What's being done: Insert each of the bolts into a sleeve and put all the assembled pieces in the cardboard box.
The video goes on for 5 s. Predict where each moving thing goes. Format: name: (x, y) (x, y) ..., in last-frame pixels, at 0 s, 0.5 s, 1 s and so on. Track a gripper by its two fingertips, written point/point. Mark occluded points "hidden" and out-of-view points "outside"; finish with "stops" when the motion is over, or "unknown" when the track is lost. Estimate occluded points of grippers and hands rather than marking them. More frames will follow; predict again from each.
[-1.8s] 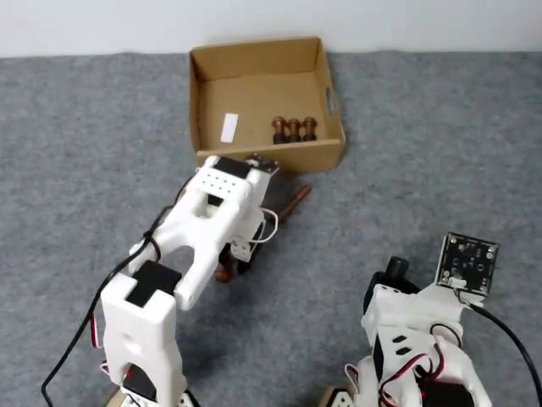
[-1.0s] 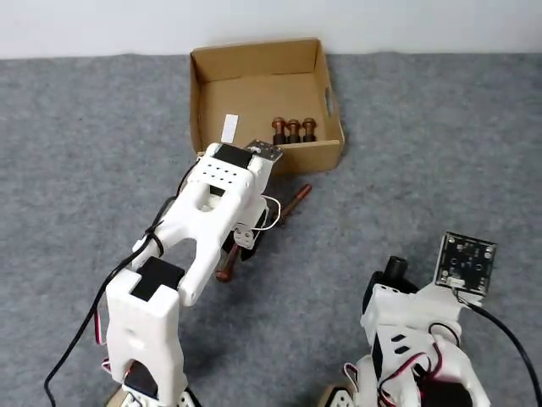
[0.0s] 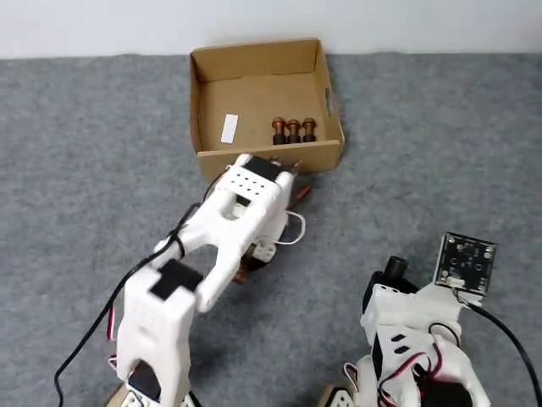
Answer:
copper bolt: (246, 259) (231, 224) (169, 215) (137, 228) (133, 238) (133, 238) (133, 238) (133, 238) (134, 237) (140, 226) (155, 204)
left gripper: (237, 265)/(250, 270) (224, 231)/(240, 230) (163, 224)/(174, 216) (141, 235)/(157, 217) (135, 229)/(152, 214) (114, 218)/(125, 215) (108, 221)/(115, 230) (127, 229)/(133, 248) (136, 233)/(139, 250) (143, 221)/(144, 236) (155, 201)/(158, 213)

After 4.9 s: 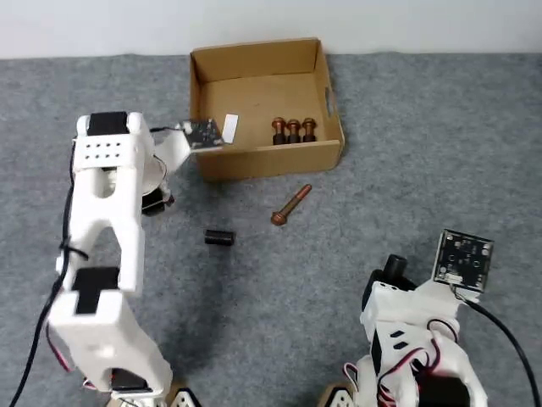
copper bolt: (152, 202) (163, 212) (175, 222) (190, 228) (211, 228) (223, 230) (229, 232) (231, 231) (231, 231) (243, 240) (249, 248)
black sleeve: (393, 270) (381, 260) (369, 249) (341, 247) (289, 255) (266, 258) (262, 259) (259, 263) stops
left gripper: (154, 199)/(155, 213) (159, 207)/(168, 216) (164, 214)/(181, 219) (174, 218)/(196, 220) (191, 217)/(215, 215) (201, 218)/(225, 215) (207, 220)/(232, 216) (207, 218)/(232, 215) (207, 218)/(232, 215) (221, 228)/(246, 227) (225, 235)/(254, 240)
right gripper: (378, 272)/(404, 281) (366, 263)/(392, 269) (355, 253)/(380, 258) (328, 253)/(352, 252) (279, 265)/(301, 254) (257, 269)/(278, 253) (253, 268)/(273, 250) stops

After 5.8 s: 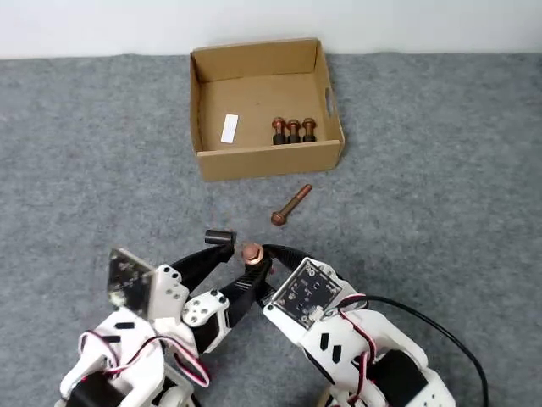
copper bolt: (260, 262) (299, 231) (318, 128) (319, 96) hidden hidden hidden hidden hidden (314, 130) (314, 130)
black sleeve: (262, 265) (298, 237) (317, 133) (318, 98) hidden hidden hidden hidden hidden (317, 140) (317, 140)
left gripper: (231, 248)/(268, 260) (161, 220)/(169, 221) (155, 260)/(163, 262) (156, 261)/(164, 263) (137, 260)/(146, 261) (119, 259)/(128, 260) (101, 259)/(110, 259) (103, 258)/(112, 258) (104, 257)/(114, 257) (108, 256)/(117, 257) (141, 256)/(150, 258)
right gripper: (252, 268)/(269, 248) (286, 233)/(312, 224) (303, 136)/(329, 131) (308, 102)/(330, 99) (290, 122)/(309, 119) (273, 142)/(288, 138) (255, 163)/(267, 158) (240, 192)/(249, 183) (225, 220)/(232, 209) (208, 229)/(214, 215) (220, 174)/(234, 162)

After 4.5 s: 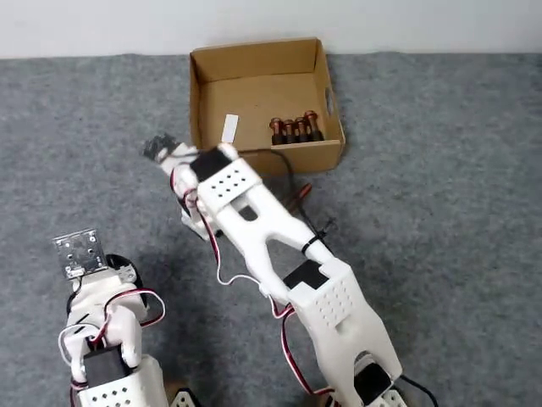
copper bolt: (291, 204) hidden (291, 204) (291, 204) (291, 204) (291, 204) (291, 204) (291, 204) (293, 206) (271, 206) (233, 204)
left gripper: (108, 256)/(117, 257) (141, 256)/(150, 258) (159, 240)/(167, 242) (177, 219)/(185, 220) (209, 198)/(219, 201) (253, 200)/(266, 207) (272, 197)/(289, 206) (274, 205)/(290, 213) (280, 208)/(295, 214) (262, 212)/(276, 214) (227, 216)/(242, 212)
right gripper: (208, 229)/(214, 215) (220, 174)/(234, 162) (348, 165)/(369, 159) (383, 240)/(407, 242) (386, 267)/(410, 271) stops

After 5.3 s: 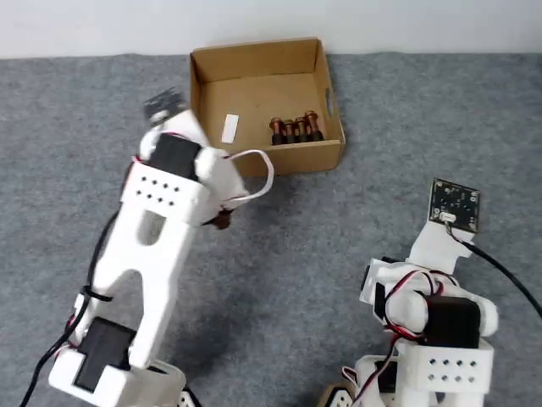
copper bolt: (211, 203) (179, 231) (178, 253) (188, 261) (189, 262) (189, 262) (189, 262) (191, 261) (192, 261) (204, 257) (209, 237)
left gripper: (207, 219)/(221, 211) (176, 246)/(193, 237) (165, 257)/(190, 244) (164, 240)/(182, 235) (166, 233)/(175, 239) (171, 242)/(179, 254) (177, 248)/(184, 264) (186, 252)/(191, 268) (195, 256)/(198, 271) (209, 254)/(210, 268) (211, 235)/(213, 249)
right gripper: (385, 267)/(409, 270) (385, 268)/(409, 272) (386, 270)/(410, 273) (386, 270)/(409, 274) (387, 270)/(411, 274) (391, 269)/(414, 274) (393, 268)/(416, 274) (394, 265)/(416, 270) (394, 262)/(417, 267) (395, 260)/(417, 266) (394, 265)/(417, 270)

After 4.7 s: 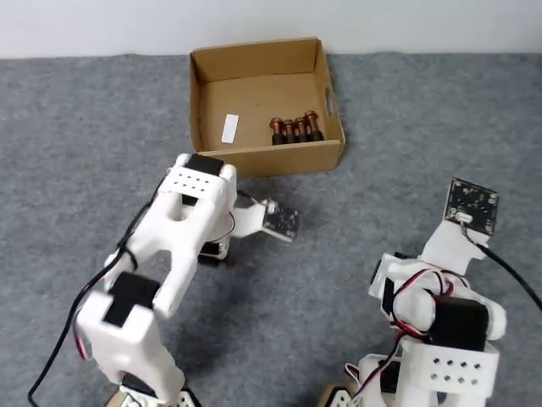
copper bolt: (212, 255) (207, 226) (182, 237) (176, 224) (194, 219) (210, 221) (220, 225) (236, 247) (246, 258) (258, 229) (274, 176)
black sleeve: hidden hidden (384, 270) (341, 258) (280, 257) (253, 257) (246, 256) (248, 258) (249, 260) (258, 230) (274, 179)
left gripper: (216, 252)/(216, 265) (208, 224)/(212, 238) (174, 235)/(192, 244) (162, 219)/(184, 219) (175, 213)/(199, 209) (188, 212)/(212, 208) (197, 215)/(222, 210) (215, 236)/(238, 236) (219, 244)/(250, 252) (205, 248)/(236, 258) (185, 254)/(206, 261)
right gripper: (395, 259)/(417, 265) (394, 268)/(417, 274) (368, 273)/(396, 281) (327, 264)/(355, 266) (268, 266)/(294, 259) (243, 267)/(265, 254) (237, 265)/(257, 248) (238, 267)/(257, 250) (238, 267)/(258, 249) (247, 236)/(268, 220) (261, 184)/(284, 173)

